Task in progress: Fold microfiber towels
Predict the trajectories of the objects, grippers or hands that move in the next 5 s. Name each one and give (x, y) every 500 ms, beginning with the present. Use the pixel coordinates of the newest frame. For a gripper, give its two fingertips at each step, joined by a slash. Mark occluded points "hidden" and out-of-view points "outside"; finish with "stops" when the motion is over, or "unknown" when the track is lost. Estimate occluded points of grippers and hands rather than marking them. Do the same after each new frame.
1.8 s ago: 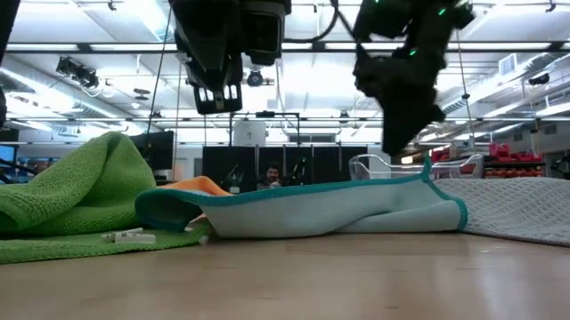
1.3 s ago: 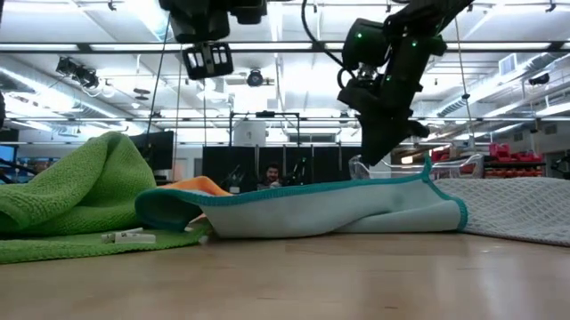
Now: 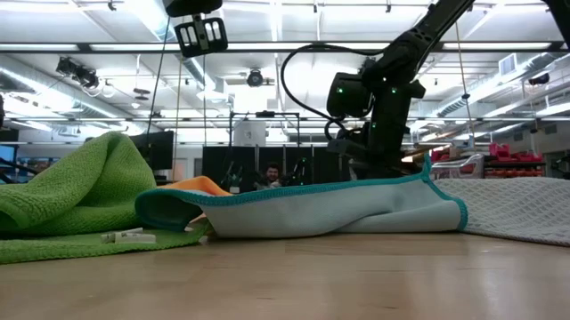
light blue towel with teal trim: (312, 206) (312, 206) (343, 188) (361, 184) (379, 180) (379, 177) (380, 173) (380, 171) (380, 168) (381, 162) (378, 161)
robot's left gripper: outside outside (261, 56)/(261, 54) (299, 71)/(300, 68) (303, 149)/(307, 145) (309, 179)/(315, 176) (307, 184)/(314, 180) (304, 184)/(314, 177) (314, 181)/(325, 171) (314, 186)/(324, 176) (304, 184)/(308, 179)
robot's right gripper: (364, 211)/(371, 213) (347, 183)/(347, 183) (361, 116)/(361, 116) (363, 65)/(363, 65) (363, 67)/(363, 67) (362, 66)/(362, 66) (357, 48)/(357, 48) (358, 37)/(358, 37) (350, 21)/(350, 21) (361, 3)/(361, 3) outside

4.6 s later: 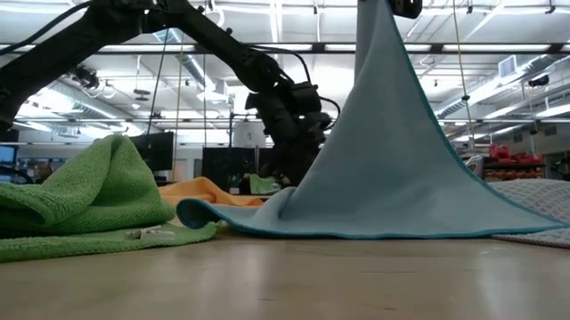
light blue towel with teal trim: (381, 161) (378, 162) (374, 162) (371, 162) (370, 161) stops
robot's left gripper: (309, 188)/(317, 180) (298, 182)/(302, 177) (285, 181)/(289, 175) (326, 166)/(327, 155) (330, 188)/(329, 184) (336, 187)/(333, 189) (329, 195)/(328, 192) (331, 215)/(333, 210) (340, 207)/(344, 200) (333, 201)/(338, 192) (338, 206)/(341, 197)
robot's right gripper: (363, 0)/(363, 0) outside outside (411, 3)/(411, 3) (405, 4)/(405, 4) (400, 4)/(400, 4) outside stops

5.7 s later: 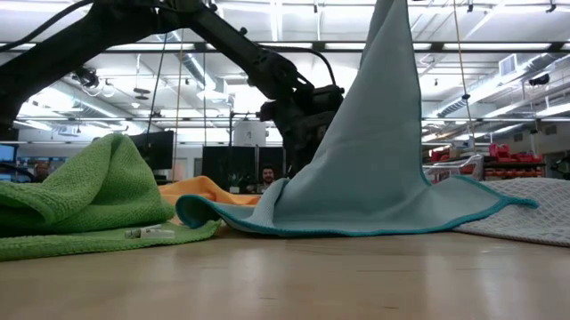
light blue towel with teal trim: (366, 160) (364, 163) (365, 159) (357, 143) (340, 124) (336, 79) (325, 94) (327, 134) (331, 160) (337, 179) (343, 190)
robot's left gripper: (337, 203)/(339, 199) (335, 160)/(335, 159) (300, 94)/(300, 94) (269, 47)/(269, 47) (252, 19)/(253, 19) outside outside (224, 48)/(224, 48) (233, 99)/(233, 99) (222, 142)/(222, 142) (219, 158)/(219, 158)
robot's right gripper: outside (386, 10)/(386, 10) (403, 22)/(403, 22) (402, 27)/(402, 27) outside outside outside (401, 63)/(401, 63) (401, 86)/(401, 86) (410, 131)/(410, 131) (414, 153)/(414, 153)

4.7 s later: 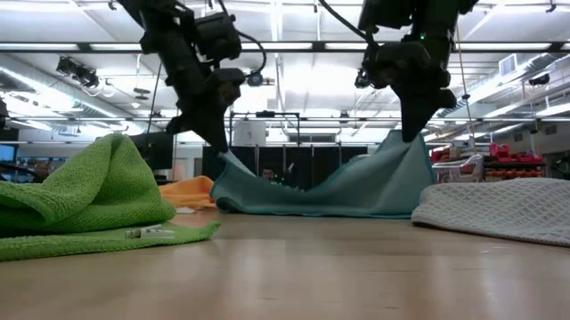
robot's left gripper: (225, 152)/(225, 152) (216, 164)/(216, 164) (221, 162)/(226, 158) (226, 157)/(230, 153) (236, 182)/(242, 177) (235, 185)/(241, 180) (232, 188)/(239, 183) (233, 189)/(240, 185) (235, 190)/(242, 186) (235, 195)/(241, 192) (244, 202)/(249, 199)
robot's right gripper: (408, 142)/(408, 142) (423, 161)/(424, 161) (426, 160)/(430, 162) (412, 153)/(419, 156) (395, 149)/(403, 153) (392, 147)/(400, 151) (387, 145)/(394, 149) (385, 144)/(392, 149) (380, 142)/(387, 147) (377, 140)/(383, 145) (374, 139)/(380, 144)

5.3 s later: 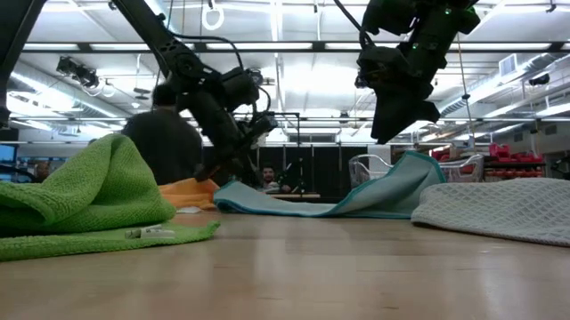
light blue towel with teal trim: (346, 195) (343, 192) (343, 191) (343, 190) (343, 189) (343, 189) (342, 185) (335, 164) (329, 143) (330, 127) (334, 122)
robot's left gripper: (263, 187)/(264, 187) (280, 159)/(280, 159) (275, 162)/(275, 162) (275, 162)/(275, 162) (276, 162)/(276, 161) (276, 161)/(276, 161) (277, 160)/(277, 160) (267, 122)/(267, 122) (244, 86)/(244, 86) (238, 65)/(238, 65) (228, 45)/(228, 45)
robot's right gripper: (374, 138)/(380, 143) (412, 152)/(420, 154) (423, 174)/(435, 179) (434, 187)/(451, 193) (435, 196)/(454, 202) (425, 205)/(443, 211) (428, 205)/(434, 207) (418, 172)/(418, 172) (426, 99)/(426, 99) (414, 64)/(414, 64) (435, 50)/(435, 50)

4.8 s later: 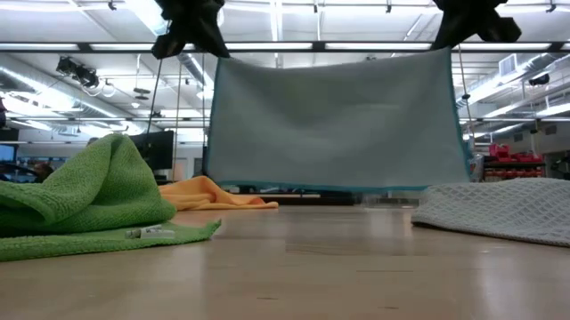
light blue towel with teal trim: (337, 123) (329, 118) (315, 100) (299, 117) (283, 134) (281, 146) (288, 150) (293, 162) (298, 180) (289, 195) (296, 170)
robot's left gripper: (227, 57)/(227, 57) (216, 22)/(216, 22) (180, 35)/(180, 35) (160, 31)/(160, 31) (155, 53)/(155, 53) (171, 73)/(171, 73) (198, 92)/(198, 92) (188, 109)/(188, 109) (149, 169)/(149, 169) (168, 171)/(168, 171) (215, 98)/(215, 98)
robot's right gripper: (436, 55)/(436, 55) (441, 26)/(441, 26) (434, 29)/(434, 29) (423, 22)/(423, 22) (407, 59)/(407, 59) (385, 92)/(385, 92) (379, 95)/(379, 95) (388, 100)/(388, 100) (426, 144)/(426, 144) (409, 158)/(409, 158) (368, 92)/(368, 92)

